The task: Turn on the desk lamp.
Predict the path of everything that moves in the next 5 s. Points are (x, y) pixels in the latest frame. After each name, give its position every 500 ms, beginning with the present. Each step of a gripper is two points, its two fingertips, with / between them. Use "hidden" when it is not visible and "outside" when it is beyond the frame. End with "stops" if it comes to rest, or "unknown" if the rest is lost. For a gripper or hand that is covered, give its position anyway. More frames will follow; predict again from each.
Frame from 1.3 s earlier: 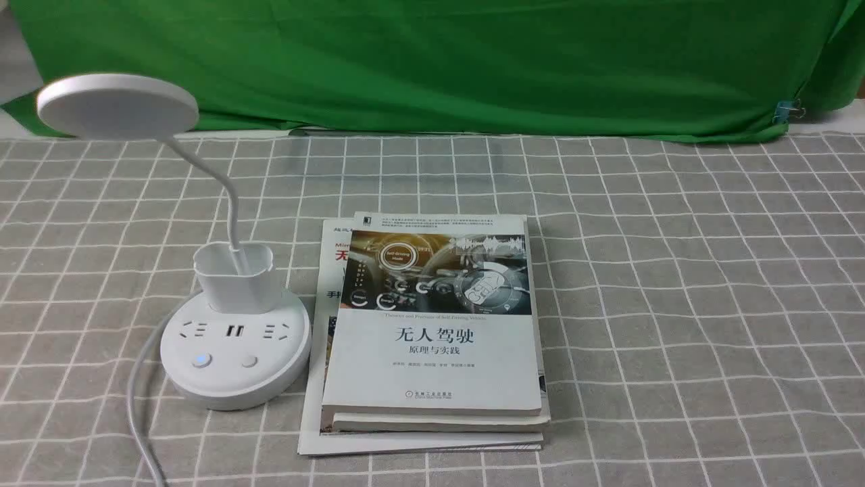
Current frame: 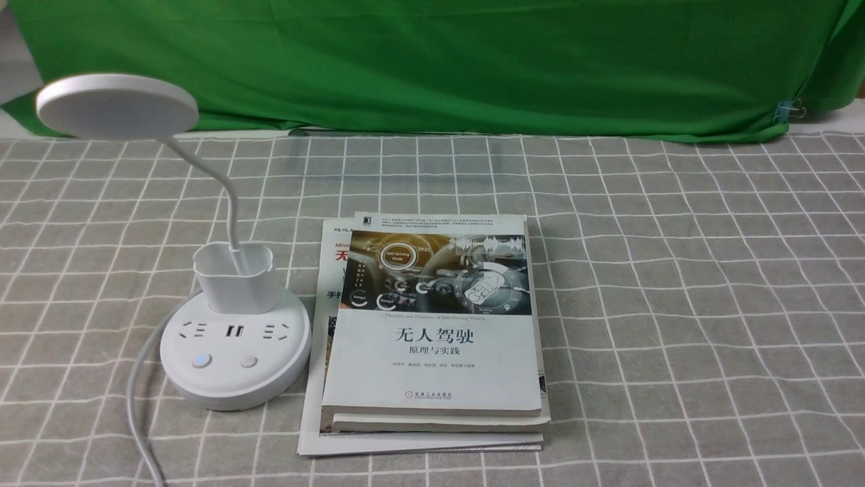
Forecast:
robot's left gripper: outside outside outside outside (160, 354)/(162, 354) (226, 406)/(228, 406) (234, 345)/(236, 345) (248, 347)/(250, 347) stops

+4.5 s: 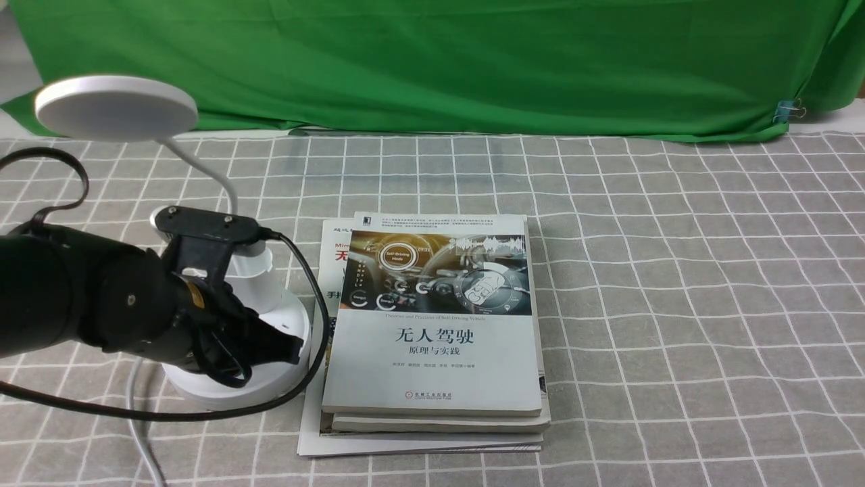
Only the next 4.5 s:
robot's left gripper: (249, 349)/(251, 350) (251, 353)/(253, 353) (218, 332)/(220, 333) (117, 372)/(120, 373) (48, 342)/(51, 343) (34, 339)/(38, 340) (18, 444)/(21, 444) (13, 436)/(17, 436) stops

